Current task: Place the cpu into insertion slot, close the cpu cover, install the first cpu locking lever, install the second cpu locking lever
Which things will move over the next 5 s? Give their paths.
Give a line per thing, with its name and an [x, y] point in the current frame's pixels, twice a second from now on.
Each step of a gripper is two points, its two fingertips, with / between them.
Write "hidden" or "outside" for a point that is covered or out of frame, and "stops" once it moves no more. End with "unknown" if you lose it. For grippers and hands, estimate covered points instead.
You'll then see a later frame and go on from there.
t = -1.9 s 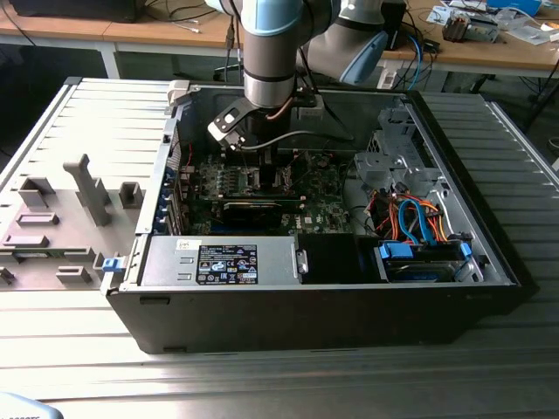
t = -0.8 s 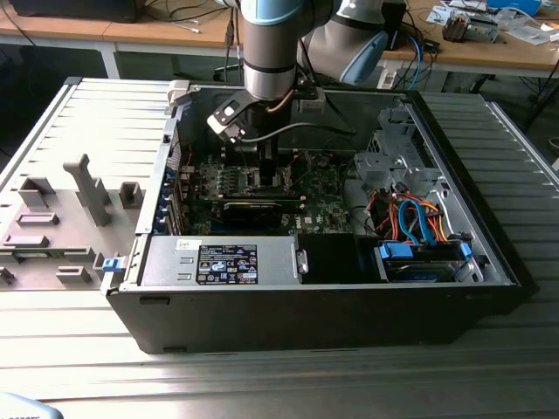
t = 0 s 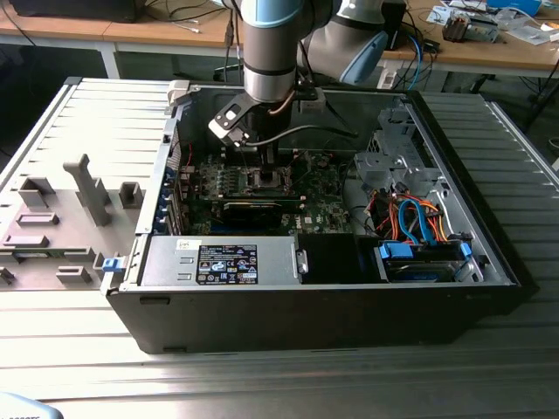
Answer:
gripper: [266, 180]/[266, 179] [266, 181]/[266, 181] [266, 182]/[265, 182] [266, 180]/[266, 180] [266, 177]/[266, 177] [267, 172]/[267, 172] [267, 170]/[267, 170] [267, 169]/[267, 168] [267, 167]/[267, 167] [267, 165]/[267, 165] [267, 162]/[267, 161]

